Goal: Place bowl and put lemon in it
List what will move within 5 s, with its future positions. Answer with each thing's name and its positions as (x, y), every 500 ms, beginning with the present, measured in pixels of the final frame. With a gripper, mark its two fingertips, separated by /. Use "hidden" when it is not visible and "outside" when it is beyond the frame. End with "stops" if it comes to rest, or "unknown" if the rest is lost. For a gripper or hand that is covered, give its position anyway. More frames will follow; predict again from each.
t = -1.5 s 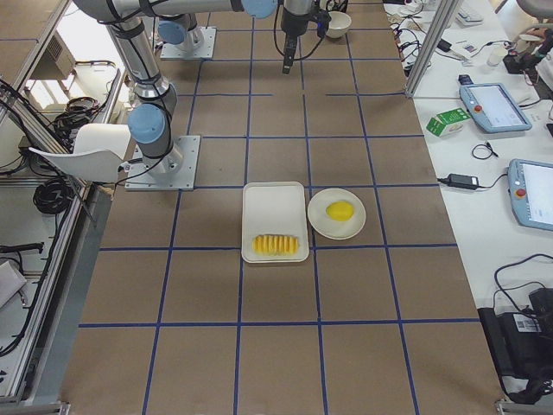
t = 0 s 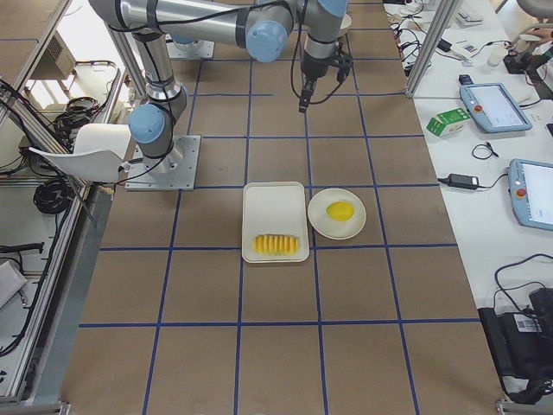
white bowl: (336, 24) (336, 24) (336, 24) (333, 23) (330, 21) (327, 29) (325, 58) hidden hidden hidden (314, 84)
yellow lemon: (340, 210) (340, 210) (340, 210) (340, 210) (340, 210) (337, 203) (330, 178) (327, 148) (325, 120) (321, 97) (317, 79)
robot's left gripper: outside/(325, 2) (330, 7)/(331, 17) (331, 13)/(332, 21) (331, 17)/(332, 17) (330, 12)/(330, 12) (324, 18)/(324, 18) (321, 50)/(321, 50) (315, 68)/(315, 68) (311, 69)/(312, 73) (316, 36)/(318, 46) (305, 3)/(305, 13)
robot's right gripper: (308, 92)/(302, 111) (335, 155)/(333, 176) (345, 191)/(347, 212) (346, 201)/(347, 222) (343, 203)/(345, 223) (340, 204)/(341, 217) (332, 175)/(333, 188) (331, 137)/(333, 149) (328, 103)/(328, 114) (323, 83)/(323, 93) (321, 74)/(322, 83)

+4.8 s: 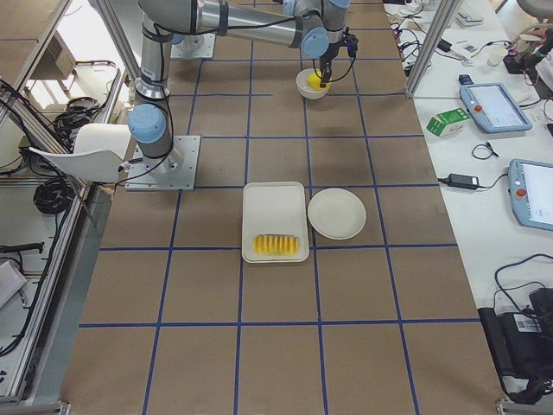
robot's left gripper: (309, 11)/(309, 22) outside/(299, 9) outside/(299, 6) outside/(302, 4) outside/(301, 4) outside/(301, 4) outside/(302, 3) outside/(302, 3) outside/(302, 2) outside outside
robot's right gripper: (322, 76)/(322, 85) (318, 71)/(318, 80) (316, 74)/(316, 83) (315, 78)/(315, 87) (314, 81)/(314, 90) (316, 74)/(315, 88) (317, 60)/(316, 75) (311, 58)/(308, 75) (301, 60)/(298, 76) (298, 65)/(295, 82) (300, 64)/(296, 81)

